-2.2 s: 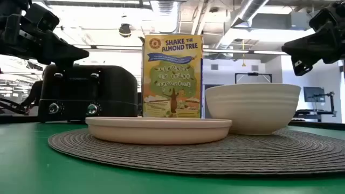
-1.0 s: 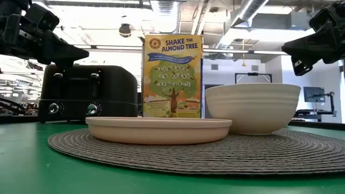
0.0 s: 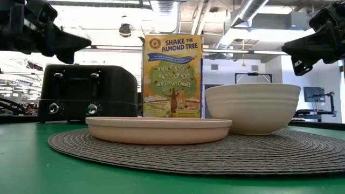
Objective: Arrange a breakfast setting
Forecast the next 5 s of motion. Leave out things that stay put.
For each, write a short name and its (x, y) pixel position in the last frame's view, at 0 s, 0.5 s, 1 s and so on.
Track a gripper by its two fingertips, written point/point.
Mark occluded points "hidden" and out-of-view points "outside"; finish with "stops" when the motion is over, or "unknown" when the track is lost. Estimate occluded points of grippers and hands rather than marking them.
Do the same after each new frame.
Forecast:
yellow almond cereal box: (172, 79) (172, 79) (172, 79) (172, 79) (172, 79) (172, 79) (175, 79) (182, 80) (191, 79) (194, 77) (192, 65)
robot's left gripper: (90, 44)/(90, 44) (97, 29)/(97, 29) (121, 45)/(121, 45) (135, 52)/(135, 52) (128, 57)/(133, 52) (135, 62)/(139, 58) (147, 67)/(151, 62) (163, 77)/(166, 73) (173, 82)/(176, 81) (177, 81)/(177, 81) (171, 57)/(171, 57)
robot's right gripper: (285, 49)/(282, 52) (285, 49)/(282, 52) (285, 49)/(282, 51) (284, 49)/(281, 52) (284, 49)/(281, 52) (284, 49)/(281, 52) (284, 50)/(281, 52) (284, 49)/(281, 52) (284, 49)/(281, 52) (284, 49)/(281, 52) (278, 45)/(273, 51)

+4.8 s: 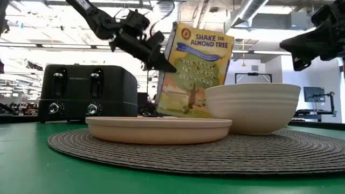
yellow almond cereal box: (194, 73) (188, 53) (193, 42) (197, 32) (198, 26) (198, 21) (209, 8) (221, 0) (223, 0) (222, 0) (220, 0)
robot's left gripper: (175, 69)/(175, 69) (168, 41)/(168, 41) (170, 20)/(170, 20) (171, 15)/(171, 15) (172, 11)/(172, 11) (173, 9)/(173, 8) (153, 31)/(153, 25) (156, 20)/(157, 12) (156, 21)/(157, 9) (158, 28)/(160, 11) (178, 24)/(180, 6)
robot's right gripper: (282, 44)/(279, 47) (267, 55)/(266, 62) (256, 42)/(254, 51) (246, 28)/(242, 38) (223, 24)/(221, 32) (216, 30)/(216, 30) (229, 18)/(229, 18) outside outside outside outside

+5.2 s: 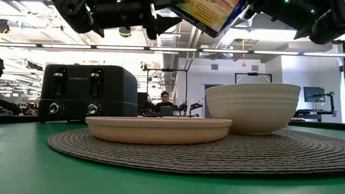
yellow almond cereal box: (218, 0) (215, 0) (212, 0) (206, 0) (196, 0) (179, 0) (169, 3) (164, 14) (165, 25) (170, 21) (177, 18)
robot's left gripper: (181, 18)/outside (180, 6)/outside (181, 3)/outside outside outside outside (122, 4)/outside (112, 23)/(108, 15) (115, 20)/(110, 11) (122, 11)/(118, 2) (125, 0)/outside

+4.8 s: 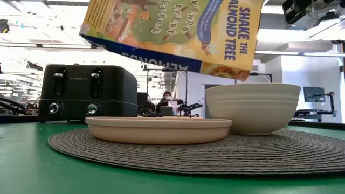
yellow almond cereal box: (175, 18) (180, 17) (185, 18) (185, 18) (184, 19) (183, 18) (183, 17) (182, 17) stops
robot's left gripper: (124, 4)/outside outside outside outside (133, 1)/outside (135, 0)/outside outside outside outside stops

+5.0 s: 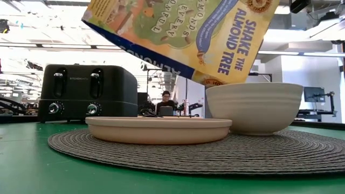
yellow almond cereal box: (182, 15) (181, 15) (181, 16) (175, 18) (169, 21) (170, 25) (170, 23) (170, 19) (170, 15) (166, 0) (168, 0)
robot's left gripper: outside outside outside outside (117, 6)/outside (117, 16)/(113, 7) (120, 19)/(115, 11) (126, 12)/(122, 4) (116, 26)/(111, 18) (121, 6)/outside outside

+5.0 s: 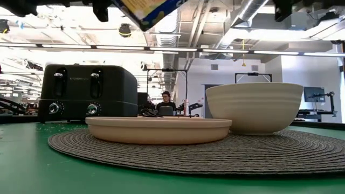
yellow almond cereal box: (168, 0) (173, 0) (175, 0) (177, 0) (179, 0) (182, 31) (187, 56) (180, 75) (177, 75) stops
robot's left gripper: outside outside outside outside (129, 17)/outside (109, 37)/(110, 24) (112, 42)/(113, 30) stops
robot's right gripper: outside outside outside outside outside (204, 10)/(205, 11) (202, 37)/(203, 37) (195, 56)/(195, 56) (195, 53)/(197, 56) (198, 40)/(201, 44) (201, 36)/(204, 41)

